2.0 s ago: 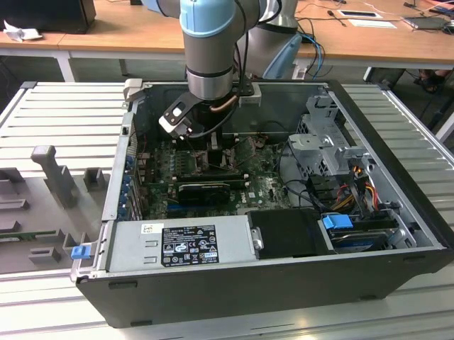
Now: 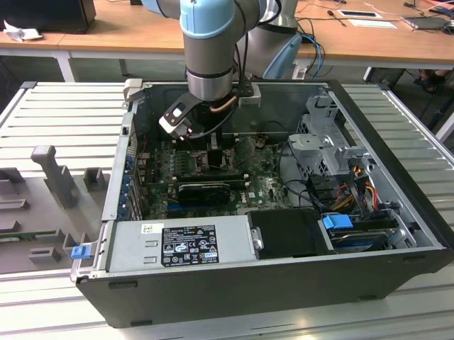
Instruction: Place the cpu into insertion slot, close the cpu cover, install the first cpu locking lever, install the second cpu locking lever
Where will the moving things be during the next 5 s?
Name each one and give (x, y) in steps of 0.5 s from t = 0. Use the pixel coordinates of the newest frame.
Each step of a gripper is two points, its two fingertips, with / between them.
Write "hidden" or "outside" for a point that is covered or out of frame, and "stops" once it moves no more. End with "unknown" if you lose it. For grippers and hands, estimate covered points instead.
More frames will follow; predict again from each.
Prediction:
gripper: (215, 171)/(213, 154) (215, 168)/(213, 152) (214, 165)/(214, 155) (214, 159)/(214, 159) (215, 157)/(215, 157) (221, 157)/(221, 157) (222, 157)/(222, 156) (222, 152)/(222, 152) (226, 150)/(226, 149) (227, 148)/(227, 148) (228, 146)/(228, 146)

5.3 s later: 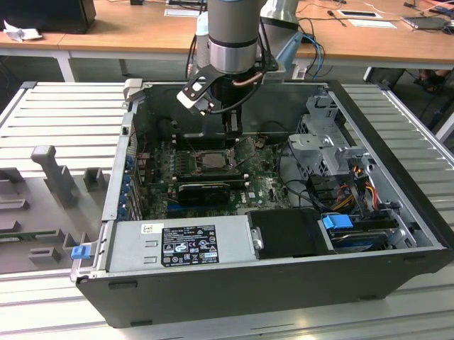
gripper: (230, 145)/(230, 145) (232, 140)/(232, 140) (236, 140)/(236, 140) (240, 140)/(240, 140) (243, 140)/(243, 140) (250, 140)/(250, 140) (251, 140)/(251, 140) (253, 140)/(253, 140) (256, 140)/(256, 140) stops

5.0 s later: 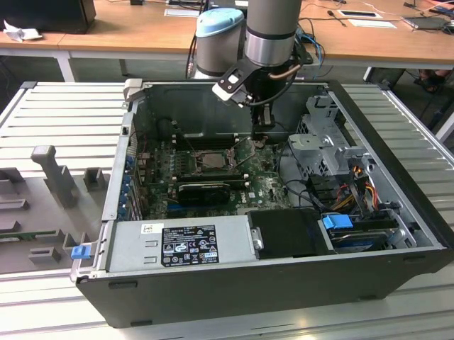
metal CPU socket cover: (243, 151) (243, 151) (243, 151) (243, 151) (243, 150) (240, 150) (238, 149) (236, 149) (234, 148) (232, 148) (229, 148)
gripper: (257, 140)/(257, 140) (258, 141)/(258, 140) (262, 142)/(262, 142) (262, 147)/(262, 147) (259, 147)/(259, 147) (255, 147)/(254, 147) (252, 147)/(252, 147) (249, 147)/(249, 147) (245, 147)/(245, 147) (242, 147)/(242, 147) (238, 147)/(238, 147)

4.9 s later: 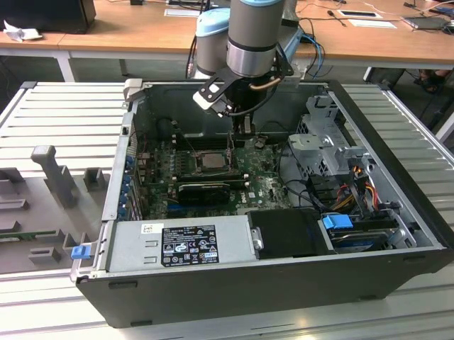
metal CPU socket cover: (230, 147) (226, 150) (222, 153) (219, 156) (215, 159) stops
gripper: (239, 147)/(239, 147) (235, 147)/(235, 147) (230, 148)/(230, 147) (228, 149)/(228, 149) (222, 150)/(222, 149) (220, 151)/(220, 151) (219, 151)/(219, 151) (216, 151)/(216, 151) (213, 151)/(213, 151) (212, 151)/(212, 151) (212, 146)/(211, 146)

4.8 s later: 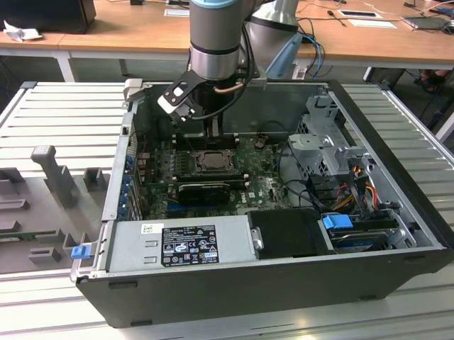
gripper: (211, 149)/(211, 149) (212, 143)/(212, 143) (212, 138)/(212, 138) (212, 133)/(212, 133) (212, 133)/(212, 133) (211, 133)/(211, 133) stops

